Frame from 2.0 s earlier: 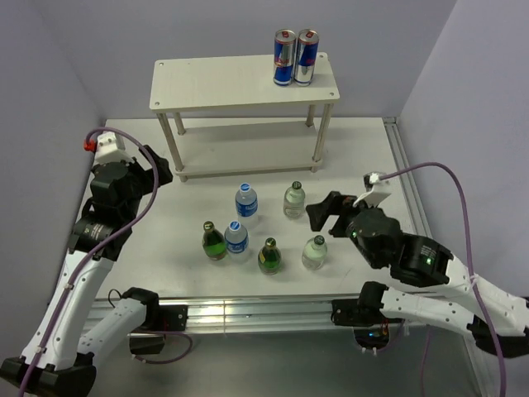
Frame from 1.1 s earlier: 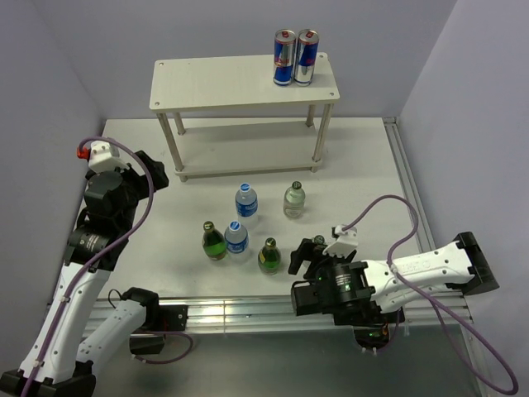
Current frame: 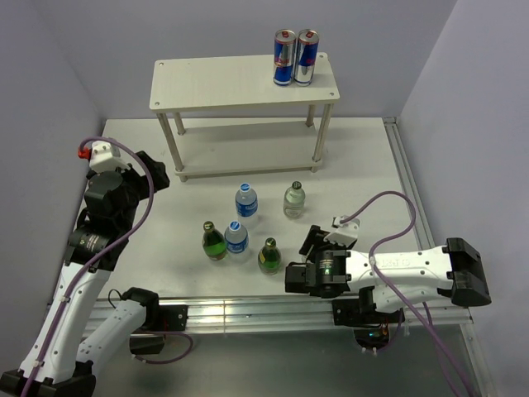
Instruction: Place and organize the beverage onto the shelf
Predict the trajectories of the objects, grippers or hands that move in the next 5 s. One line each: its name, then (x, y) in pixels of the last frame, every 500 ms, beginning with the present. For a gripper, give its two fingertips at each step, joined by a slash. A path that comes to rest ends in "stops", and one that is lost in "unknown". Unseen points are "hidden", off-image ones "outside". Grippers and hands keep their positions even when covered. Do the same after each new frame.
clear glass bottle: hidden (310, 251) (309, 249) hidden hidden (309, 167) (301, 153) (295, 143) (291, 149) (290, 142) hidden
robot's right gripper: (311, 232)/(333, 239) (316, 231)/(326, 233) (316, 229)/(326, 232) (308, 195)/(319, 198) (271, 153)/(284, 155) (319, 132)/(331, 132) (302, 125)/(313, 125) (298, 113)/(308, 114) (292, 128)/(301, 128) (291, 125)/(300, 126) (292, 117)/(301, 119)

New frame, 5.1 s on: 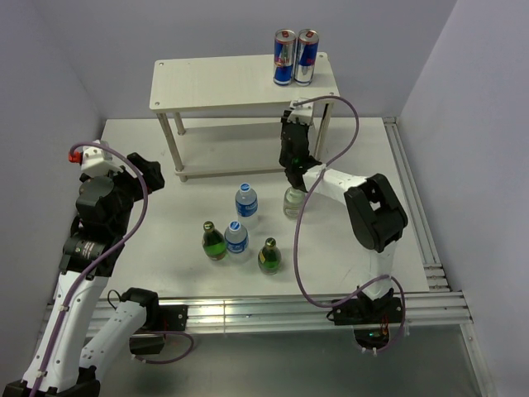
clear glass bottle: (294, 201) (294, 201) (294, 201) (294, 201) (294, 201) (294, 201) (289, 198) (277, 173) hidden hidden hidden
robot's right gripper: (292, 117)/(302, 118) (287, 109)/(313, 114) (297, 114)/(326, 123) (294, 176)/(321, 182) (284, 188)/(310, 193) (289, 179)/(304, 182) (292, 174)/(300, 176) (276, 151)/(285, 152) (265, 136)/(273, 136) (261, 121)/(270, 122) (267, 115)/(276, 116)

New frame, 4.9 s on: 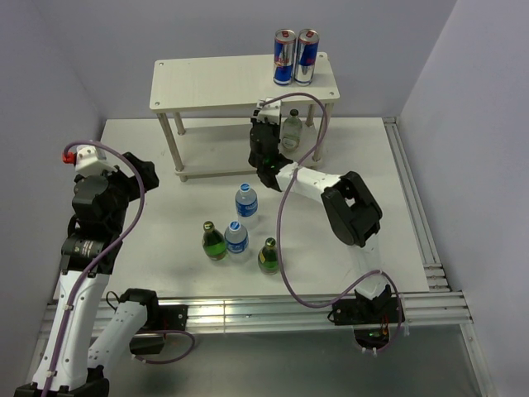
robot's left gripper: (121, 176)/(151, 163) (121, 176)/(151, 163) (120, 176)/(150, 163) (115, 176)/(145, 162) (155, 176)/(186, 170) (184, 212)/(216, 208) (190, 233)/(221, 228) (193, 231)/(219, 226) (200, 221)/(212, 218) (200, 220)/(211, 219) (191, 173)/(204, 172)
robot's right gripper: (267, 115)/(275, 117) (266, 108)/(286, 112) (264, 109)/(291, 115) (260, 117)/(290, 121) (295, 160)/(326, 170) (313, 200)/(342, 208) (317, 207)/(346, 214) (316, 211)/(345, 218) stops

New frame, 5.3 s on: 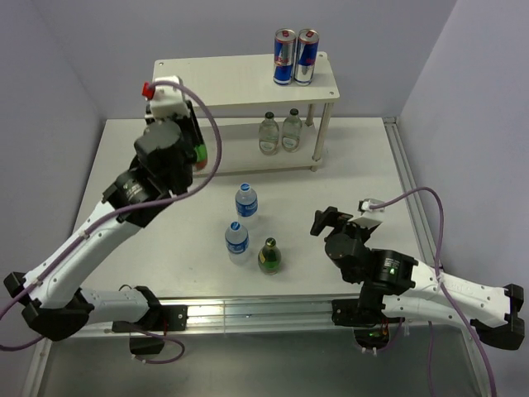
green glass bottle: (193, 143) (179, 102) (172, 74) (174, 68) stops
blue-label plastic bottle: (237, 241) (237, 241) (237, 241) (237, 241) (237, 241) (237, 241) (237, 241) (247, 243) (252, 241) (257, 236) (264, 236)
robot's left gripper: (175, 112)/(189, 110) (161, 51)/(174, 49) (152, 38)/(164, 36) (148, 33)/(175, 27) (142, 35)/(180, 26) (127, 91)/(168, 81) (226, 216)/(256, 226) (251, 233)/(279, 246) (226, 214)/(258, 222) (262, 253)/(290, 272) (250, 255)/(280, 268)

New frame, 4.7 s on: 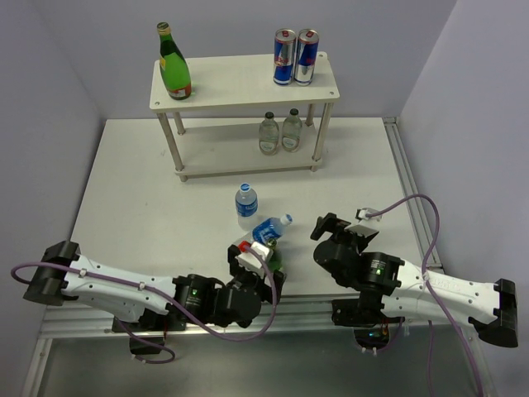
green glass bottle: (270, 257) (270, 257) hidden hidden hidden (233, 172) (206, 80) (210, 70) stops
blue-label plastic bottle: (261, 234) (266, 237) (266, 243) (266, 244) stops
robot's left gripper: (257, 257)/(285, 274) (255, 256)/(285, 267) (262, 238)/(291, 247) (274, 236)/(285, 239) (269, 235)/(281, 239) (216, 128)/(230, 128) (193, 42)/(207, 41) (200, 33)/(212, 33) (196, 27)/(208, 26) (188, 23)/(221, 23) (197, 26)/(236, 27)

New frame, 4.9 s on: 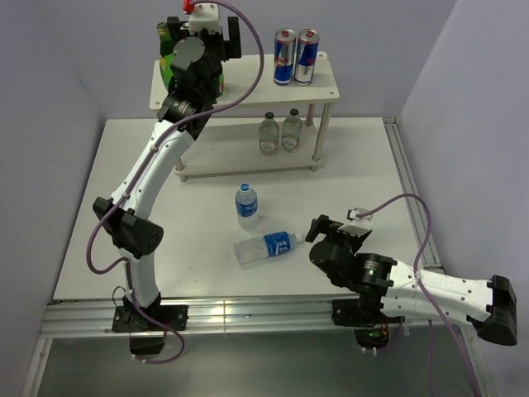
robot's left gripper: (193, 25)/(230, 26) (189, 36)/(231, 35) (196, 123)/(235, 125) (216, 199)/(245, 202) (231, 201)/(259, 204) (240, 201)/(256, 201) (221, 188)/(238, 188) (193, 151)/(211, 149) (189, 148)/(206, 145) (187, 140)/(203, 137) (183, 137)/(209, 130)

